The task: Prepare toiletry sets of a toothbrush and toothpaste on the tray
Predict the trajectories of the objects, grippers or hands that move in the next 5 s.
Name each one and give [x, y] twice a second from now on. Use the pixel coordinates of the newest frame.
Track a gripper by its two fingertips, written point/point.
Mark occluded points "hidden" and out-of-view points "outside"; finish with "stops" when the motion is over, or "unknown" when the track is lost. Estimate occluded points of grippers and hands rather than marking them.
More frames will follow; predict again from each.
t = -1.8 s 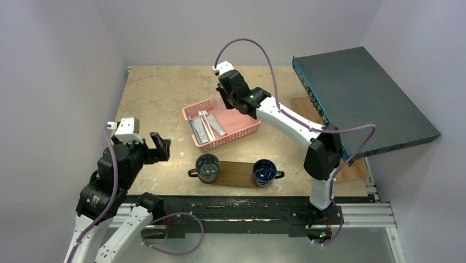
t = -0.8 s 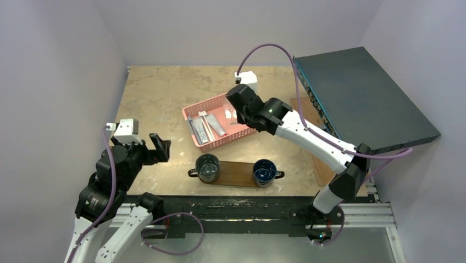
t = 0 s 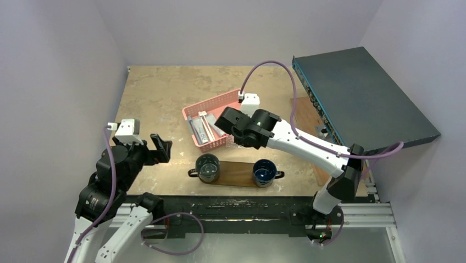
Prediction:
clear plastic holder: [239, 137] [237, 154] [237, 162] [236, 165] [235, 169] stops
robot's right gripper: [244, 136]/[246, 136] [238, 153]/[241, 153] [238, 161]/[241, 161] [236, 167]/[238, 167] [236, 169]/[238, 169] [238, 171]/[240, 171] [236, 171]/[242, 171] [237, 165]/[244, 165] [228, 151]/[237, 149] [220, 119]/[230, 117] [207, 117]/[215, 114]

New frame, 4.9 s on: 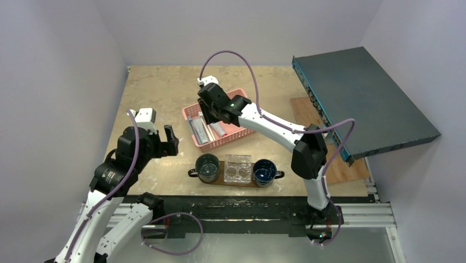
toothpaste tube with red cap: [216, 125] [216, 125] [216, 125] [216, 125] [217, 125] [220, 122] [221, 111] [212, 113] [204, 117] [202, 118] [201, 120]
robot's left gripper: [153, 140]/[177, 140] [154, 140]/[178, 140] [157, 140]/[181, 140] [159, 139]/[183, 140] [159, 139]/[183, 140] [162, 138]/[186, 140] [173, 136]/[195, 138] [186, 132]/[204, 132] [193, 133]/[210, 129] [201, 131]/[210, 129] [206, 130]/[208, 129]
robot's right gripper: [208, 118]/[216, 114] [208, 113]/[215, 110] [211, 118]/[219, 113] [211, 122]/[219, 118] [213, 125]/[219, 121] [219, 121]/[221, 120] [216, 100]/[219, 99] [210, 107]/[212, 107] [201, 110]/[204, 110] [199, 112]/[201, 112] [197, 113]/[202, 113]

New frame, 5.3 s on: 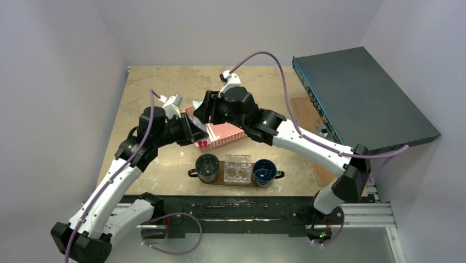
toothpaste tube with red cap: [200, 123] [204, 132] [205, 145] [205, 158] [205, 169] [206, 171] [206, 172] [206, 174] [203, 175] [206, 173] [214, 167]
robot's left gripper: [205, 134]/[207, 134] [208, 144]/[209, 144] [207, 161]/[208, 162] [207, 172]/[208, 173] [204, 184]/[204, 185] [205, 184]/[205, 186] [205, 186]/[205, 187] [207, 179]/[208, 186] [210, 176]/[210, 178] [209, 172]/[210, 178] [198, 157]/[207, 168]
robot's right gripper: [195, 112]/[206, 111] [211, 110]/[222, 105] [219, 125]/[227, 114] [223, 145]/[229, 131] [218, 159]/[219, 145] [214, 165]/[213, 155] [212, 161]/[212, 160] [211, 165]/[211, 165] [208, 161]/[208, 161] [209, 161]/[209, 161] [219, 159]/[219, 159]

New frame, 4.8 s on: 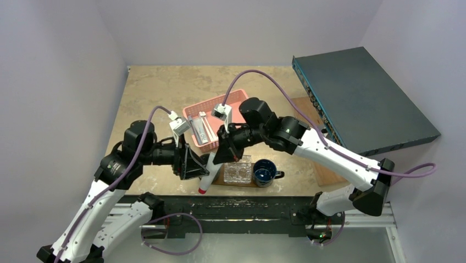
toothpaste tube with red cap: [210, 171] [224, 157] [233, 151] [234, 150] [233, 152] [232, 156] [232, 158] stops
robot's left gripper: [204, 162]/[209, 171] [190, 150]/[205, 163] [178, 148]/[197, 158] [175, 149]/[194, 158] stops
robot's right gripper: [214, 161]/[214, 161] [226, 151]/[226, 151] [233, 148]/[233, 148] [234, 145]/[234, 145] [233, 146]/[233, 146] [234, 149]/[234, 149] [233, 151]/[233, 151] [231, 152]/[231, 152] [231, 154]/[231, 154] [229, 155]/[233, 153] [224, 148]/[232, 144]

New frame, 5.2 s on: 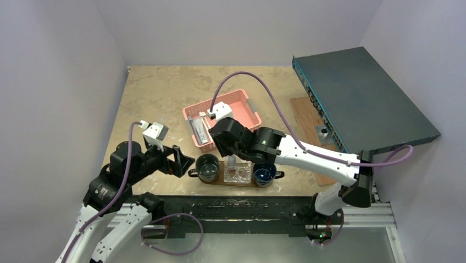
toothpaste tube with dark cap: [200, 131] [200, 131] [200, 131] [200, 131] [200, 131] [200, 131] [202, 128] [205, 122] [210, 118] [215, 114] [217, 112]
robot's left gripper: [175, 150]/[194, 159] [175, 149]/[195, 157] [175, 149]/[195, 157] [175, 149]/[195, 156] [175, 149]/[195, 156] [175, 149]/[195, 156] [175, 149]/[195, 156] [175, 149]/[195, 156] [177, 149]/[197, 157] [191, 146]/[208, 151] [200, 141]/[215, 142]
robot's right gripper: [219, 144]/[227, 139] [208, 131]/[216, 126] [201, 133]/[209, 128] [199, 132]/[207, 128] [200, 132]/[207, 129] [199, 135]/[205, 133] [203, 132]/[203, 132] [205, 121]/[206, 121] [211, 114]/[211, 114] [220, 118]/[220, 118] [216, 118]/[216, 118]

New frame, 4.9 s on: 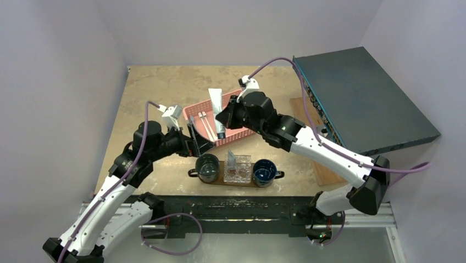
toothpaste tube with dark cap: [218, 112] [213, 113] [209, 115] [205, 117] [205, 119] [208, 130] [211, 142] [210, 153] [209, 161] stops
robot's left gripper: [200, 142]/[215, 144] [202, 139]/[216, 139] [206, 134]/[217, 134] [212, 132]/[214, 132] [211, 135]/[214, 136] [209, 148]/[212, 149] [208, 162]/[210, 164] [205, 176]/[206, 179] [203, 182]/[203, 186] stops
robot's right gripper: [218, 116]/[218, 116] [209, 117]/[209, 117] [206, 119]/[206, 119] [205, 119]/[205, 119] [203, 118]/[211, 117] [222, 107]/[231, 103] [223, 127]/[234, 114] [225, 145]/[232, 128] [222, 159]/[221, 144] [217, 157]/[215, 149] [217, 155]/[217, 155]

